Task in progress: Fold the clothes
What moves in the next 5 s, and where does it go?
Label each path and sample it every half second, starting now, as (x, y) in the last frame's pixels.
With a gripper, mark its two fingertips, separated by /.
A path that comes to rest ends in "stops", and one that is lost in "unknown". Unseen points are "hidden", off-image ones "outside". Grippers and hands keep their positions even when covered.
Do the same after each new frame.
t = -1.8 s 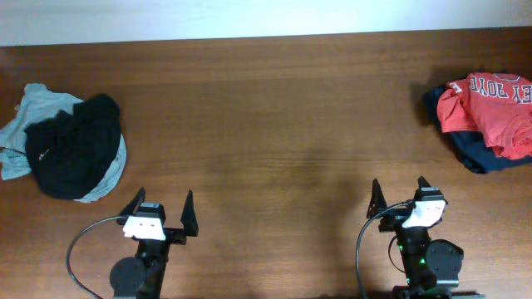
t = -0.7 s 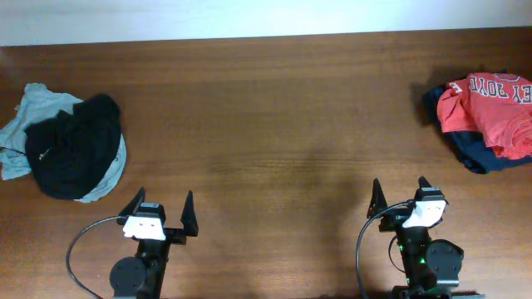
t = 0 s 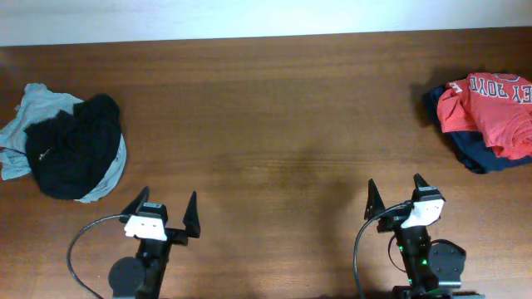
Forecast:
black garment: (75, 148) (75, 148) (75, 148) (75, 148) (75, 140) (76, 131) (130, 88) (181, 65) (215, 69) (242, 67) (247, 70)
robot's left gripper: (147, 188)/(192, 193) (137, 151)/(185, 153) (154, 101)/(197, 110) (80, 120)/(118, 106) (59, 159)/(88, 142) (74, 150)/(74, 150) (119, 45)/(120, 45) (185, 33)/(187, 33) (205, 23)/(207, 23) (229, 26)/(230, 26) (246, 30)/(247, 30)
robot's right gripper: (372, 180)/(415, 176) (371, 139)/(415, 132) (353, 103)/(388, 100) (350, 108)/(384, 106) (350, 114)/(384, 110) (349, 111)/(383, 106) (350, 106)/(384, 101) (363, 104)/(392, 102) (330, 93)/(351, 92) (289, 84)/(305, 80) (264, 79)/(275, 76)

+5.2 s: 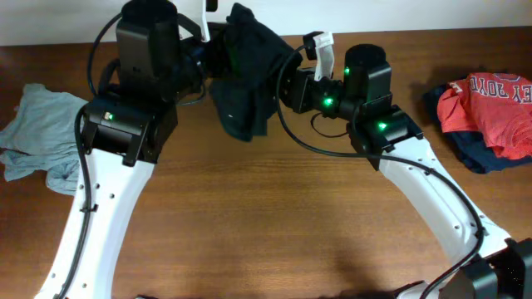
black garment: (249, 71) (248, 87) (274, 129) (297, 105) (343, 87) (327, 83) (314, 87) (264, 96) (255, 109) (270, 123) (281, 125)
robot's left gripper: (246, 30)/(248, 30) (221, 31)/(239, 31) (167, 52)/(198, 46) (189, 63)/(217, 61) (225, 80)/(248, 86) (245, 89)/(267, 100) (247, 87)/(270, 101) (145, 60)/(174, 60) (133, 65)/(162, 63) (147, 76)/(172, 74) (180, 105)/(202, 105)
robot's right gripper: (267, 77)/(274, 75) (277, 82)/(277, 82) (313, 90)/(313, 90) (331, 31)/(332, 31) (346, 1)/(346, 1) (340, 11)/(340, 11) (312, 28)/(312, 28) (258, 11)/(258, 11) (283, 21)/(283, 21) (323, 23)/(323, 23) (323, 34)/(364, 42)

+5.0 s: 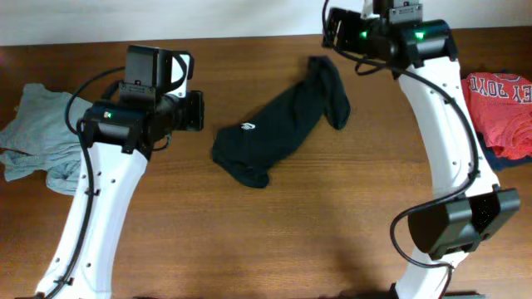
black garment: (281, 125) (281, 125) (281, 125) (281, 125) (281, 125) (283, 125) (292, 118) stops
robot's left gripper: (180, 105)/(202, 105) (167, 107)/(187, 106) (170, 103)/(189, 102) (156, 102)/(175, 100) (156, 102)/(175, 99) (158, 101)/(174, 99) (177, 110)/(191, 110) (234, 129)/(244, 138) (230, 118)/(242, 128) (225, 106)/(248, 120) (240, 104)/(241, 104)
robot's right gripper: (323, 34)/(364, 42) (297, 98)/(334, 100) (265, 156)/(283, 155) (255, 166)/(272, 166) (255, 169)/(269, 168) (265, 170)/(265, 170) (271, 101)/(271, 101) (287, 92)/(287, 92) (285, 92)/(285, 92) (287, 92)/(287, 92) (290, 90)/(290, 90)

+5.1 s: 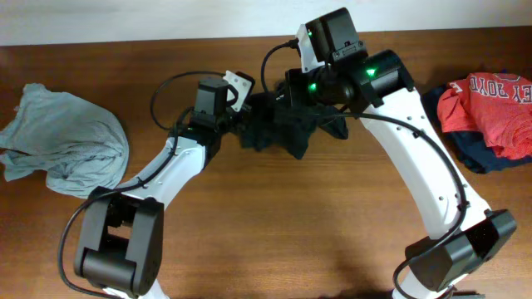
black garment: (291, 115) (281, 106) (248, 105) (231, 116) (229, 116) (229, 116) (230, 112) (228, 111) (225, 115) stops
robot's left gripper: (241, 102)/(241, 102) (208, 70)/(208, 70) (190, 47)/(190, 47) (189, 43)/(189, 43) (184, 40)/(184, 40) (183, 40)/(183, 40) (183, 42)/(183, 42) (178, 42)/(178, 42) (172, 42)/(172, 42) stops
robot's right gripper: (290, 90)/(290, 90) (298, 91)/(299, 91) (296, 100)/(308, 99) (284, 119)/(309, 116) (246, 167)/(267, 159) (219, 156)/(235, 149) (238, 148)/(253, 142) (269, 145)/(269, 145) (317, 71)/(317, 71) (277, 108)/(297, 102) (248, 147)/(264, 139)

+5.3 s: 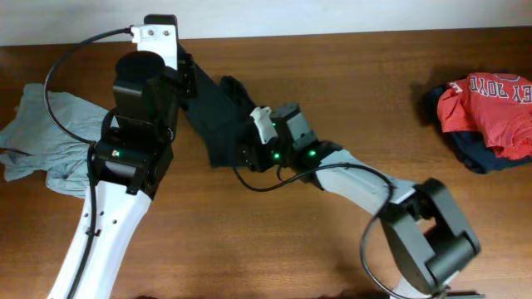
black garment: (223, 116) (224, 117) (232, 119) (259, 118) (302, 110) (324, 99) (347, 88) (349, 88) (337, 96) (332, 104) (320, 119)
robot's left gripper: (171, 44)/(171, 44) (171, 44)/(171, 44) (170, 44)/(170, 44) (162, 41)/(162, 41) (164, 25)/(164, 25) (156, 16)/(156, 16) (211, 22)/(211, 22) (252, 32)/(252, 32) (229, 60)/(229, 60) (207, 67)/(226, 65) (161, 94)/(187, 87)
robot's right gripper: (236, 152)/(251, 144) (230, 147)/(242, 142) (239, 147)/(239, 147) (287, 113)/(287, 113) (357, 66)/(357, 66) (365, 65)/(365, 65) (406, 65)/(406, 65) (429, 68)/(430, 68) (370, 77)/(371, 77) (341, 83)/(341, 83) (289, 99)/(289, 99)

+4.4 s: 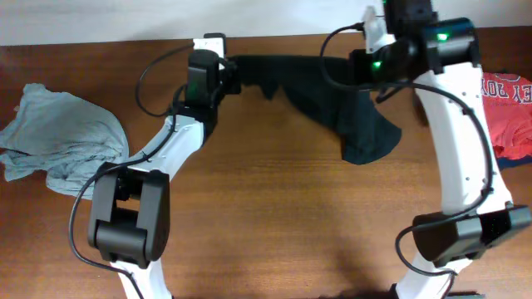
black garment: (334, 100) (322, 116) (302, 123) (299, 123) (300, 118) (301, 114) (299, 113) (293, 111) (290, 110) (280, 114) (273, 115)
robot's left gripper: (221, 61)/(226, 61) (166, 90)/(193, 84) (199, 109)/(225, 112) (227, 121)/(250, 127) (226, 135)/(249, 125) (235, 135)/(251, 109) (245, 130)/(253, 99) (247, 126)/(249, 97) (236, 112)/(236, 100) (210, 79)/(210, 79) (186, 64)/(186, 64)
robot's right gripper: (350, 80)/(350, 80) (298, 96)/(299, 96) (259, 96)/(259, 96) (260, 91)/(260, 91) (275, 76)/(275, 76) (268, 73)/(268, 73) (265, 71)/(265, 71) (255, 73)/(255, 73) (251, 73)/(251, 73) (245, 82)/(278, 84) (295, 113)/(334, 109)

